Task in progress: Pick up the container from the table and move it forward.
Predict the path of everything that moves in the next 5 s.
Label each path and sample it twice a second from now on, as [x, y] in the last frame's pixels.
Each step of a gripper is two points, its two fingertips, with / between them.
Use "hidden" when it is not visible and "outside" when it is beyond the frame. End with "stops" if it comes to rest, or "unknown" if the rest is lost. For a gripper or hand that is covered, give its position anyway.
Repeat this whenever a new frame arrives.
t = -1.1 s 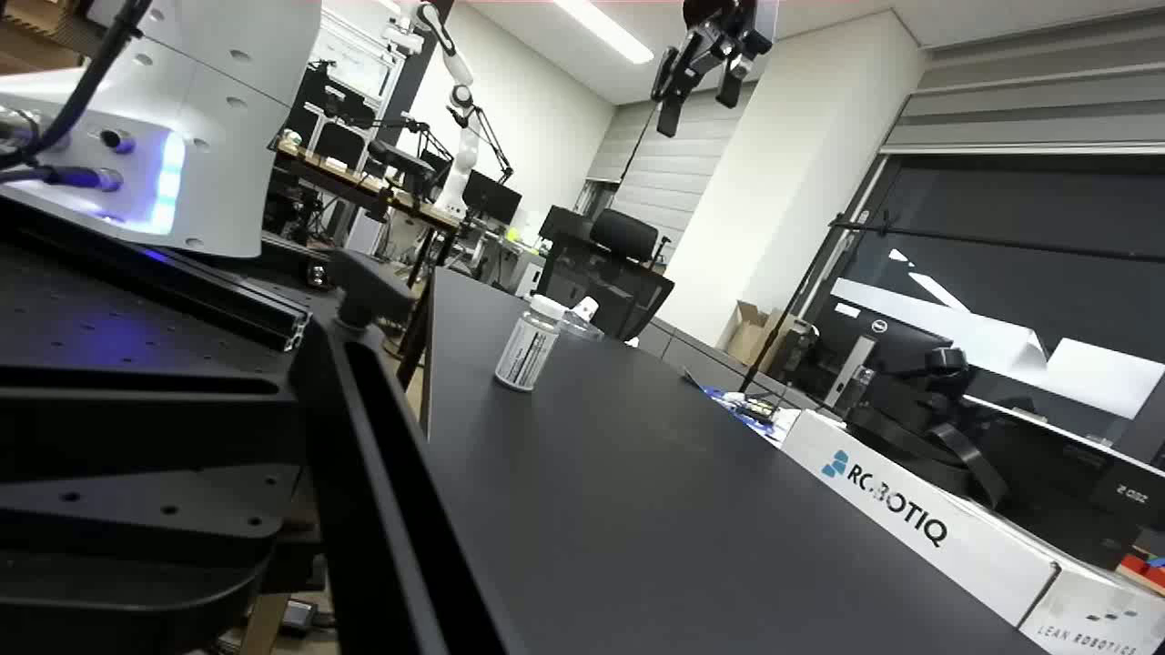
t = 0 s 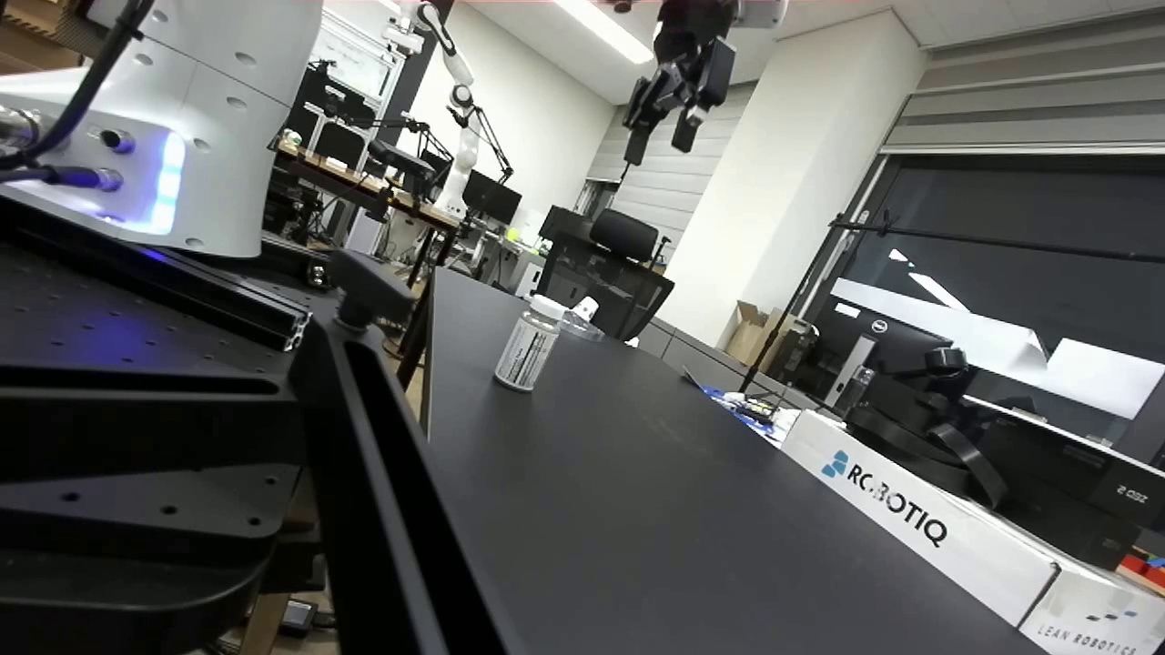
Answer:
clear labelled container with white lid: [528, 344] [528, 344] [528, 344] [528, 344] [528, 343] [528, 340] [552, 322] [560, 296] [597, 310] [635, 327] [673, 344]
black two-finger gripper: [632, 162]/[681, 149] [579, 219]/[610, 224] [575, 251]/[597, 255] [552, 286]/[564, 293] [544, 303]/[556, 311] [539, 314]/[548, 321] [561, 295]/[572, 300] [567, 269]/[578, 275] [603, 284]/[615, 289] [640, 301]/[653, 306] [677, 318]/[692, 324]

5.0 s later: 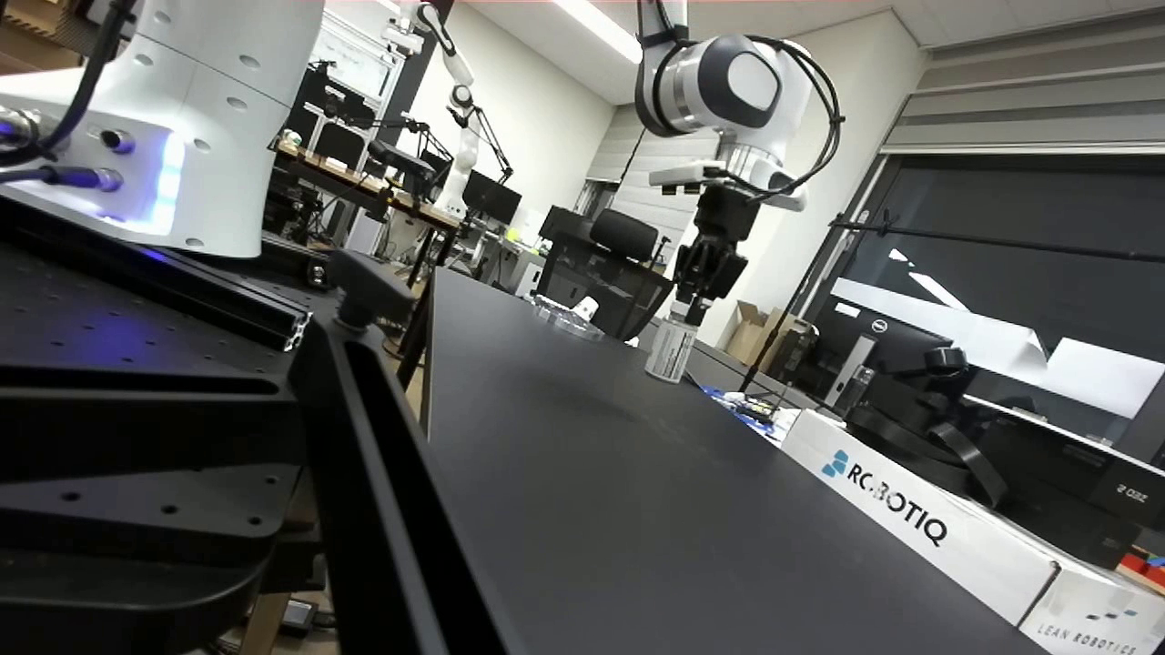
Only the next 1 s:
black two-finger gripper: [677, 318]/[692, 324] [669, 327]/[682, 333] [660, 335]/[673, 343]

